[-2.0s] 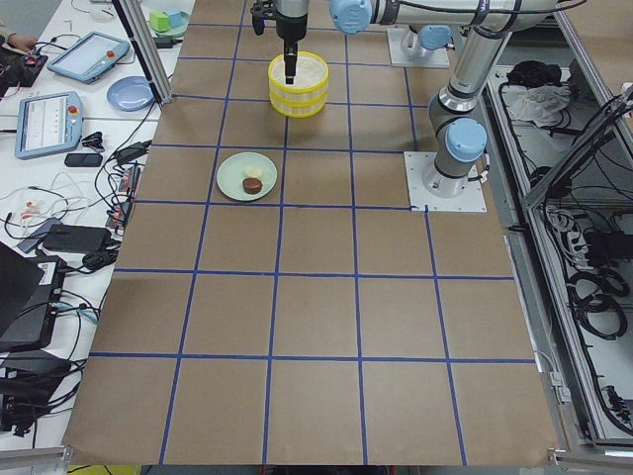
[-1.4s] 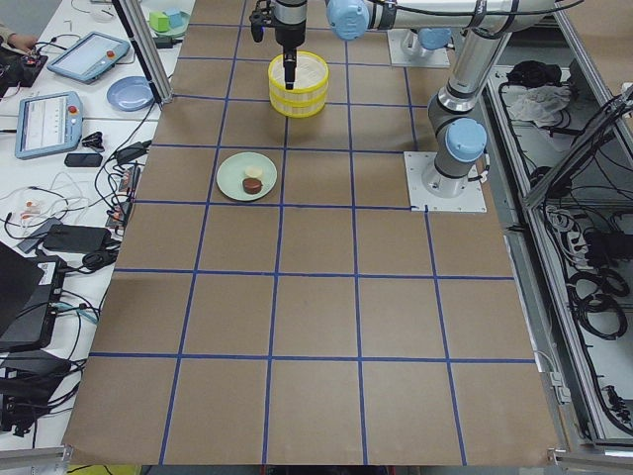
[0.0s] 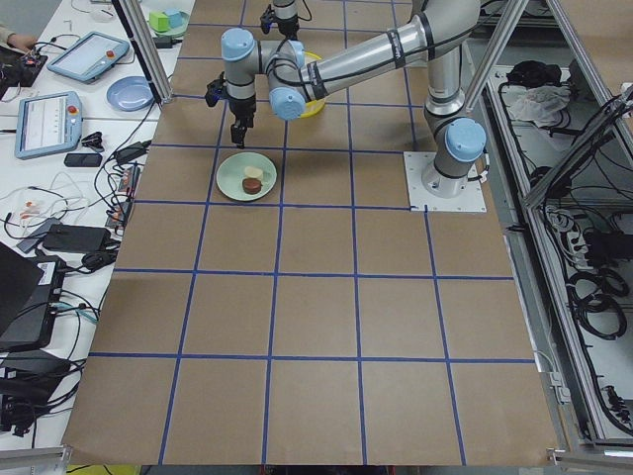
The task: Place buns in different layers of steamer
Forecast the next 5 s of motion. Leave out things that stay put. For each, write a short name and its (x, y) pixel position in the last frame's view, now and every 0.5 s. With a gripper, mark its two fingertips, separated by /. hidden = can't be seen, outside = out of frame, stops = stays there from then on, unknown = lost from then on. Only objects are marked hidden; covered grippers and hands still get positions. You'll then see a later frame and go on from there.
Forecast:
yellow upper steamer layer: (298, 77) (298, 55) (304, 29) (315, 1) hidden hidden hidden hidden hidden (296, 58) (297, 66)
pale cream bun: (253, 171) (253, 171) (254, 171) (256, 166) (253, 137) hidden hidden hidden hidden hidden hidden
left gripper: (238, 147)/(243, 140) (235, 164)/(246, 154) (237, 175)/(249, 165) (244, 169)/(252, 160) (244, 139)/(249, 131) (254, 110)/(258, 102) (272, 80)/(276, 73) (273, 78)/(277, 70) (262, 96)/(266, 88) (251, 115)/(256, 105) (241, 146)/(250, 135)
right gripper: (293, 56)/(293, 50) (297, 35)/(297, 29) (300, 21)/(300, 15) outside outside outside outside outside outside (295, 36)/(295, 30) (296, 44)/(296, 38)

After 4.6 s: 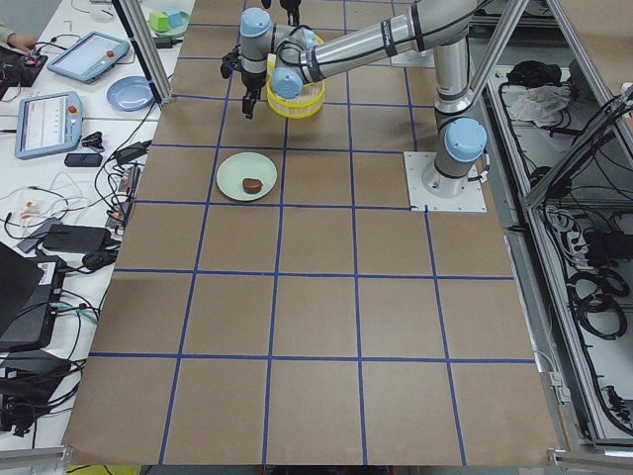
yellow upper steamer layer: (296, 58) (297, 67) (298, 76) stops
brown bun: (252, 185) (252, 185) (252, 185) (251, 183) (249, 181) (251, 146) (258, 108) (271, 76) (276, 69) stops
left gripper: (248, 119)/(253, 109) (240, 153)/(249, 142) (232, 185)/(245, 173) (235, 184)/(245, 174) (239, 183)/(245, 175) (242, 149)/(247, 141) (251, 112)/(254, 104) (267, 82)/(269, 74) (271, 77)/(274, 69) (272, 82)/(274, 72) (270, 88)/(273, 77)
right gripper: (295, 36)/(295, 30) (296, 46)/(296, 40) (298, 56)/(297, 49) outside outside outside outside outside outside outside outside

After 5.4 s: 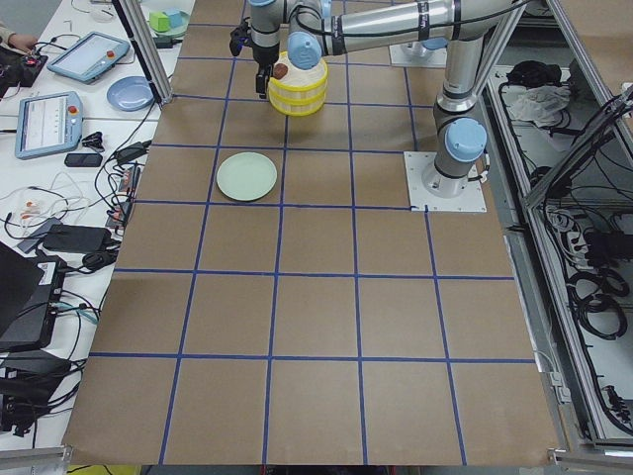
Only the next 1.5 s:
left gripper: (262, 98)/(267, 86) (274, 93)/(278, 81) (285, 88)/(290, 75) (291, 86)/(296, 72)

